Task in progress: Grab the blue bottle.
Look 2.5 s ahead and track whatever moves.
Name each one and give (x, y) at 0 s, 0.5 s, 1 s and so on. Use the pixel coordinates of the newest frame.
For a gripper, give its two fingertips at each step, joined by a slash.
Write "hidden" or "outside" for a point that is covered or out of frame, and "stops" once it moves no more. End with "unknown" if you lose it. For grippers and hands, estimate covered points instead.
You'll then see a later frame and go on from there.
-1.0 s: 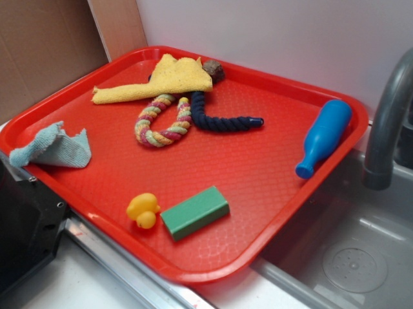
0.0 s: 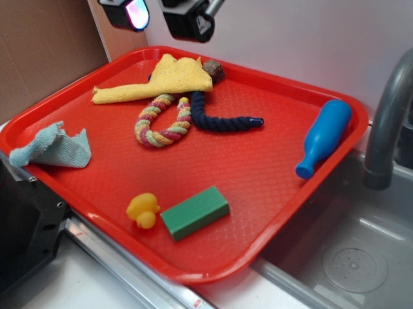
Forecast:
robot's right gripper: (147, 40)/(194, 47) (154, 41)/(202, 47) (269, 55)/(316, 71) (309, 99)/(364, 118) (308, 130)/(364, 148) (295, 149)/(342, 161)

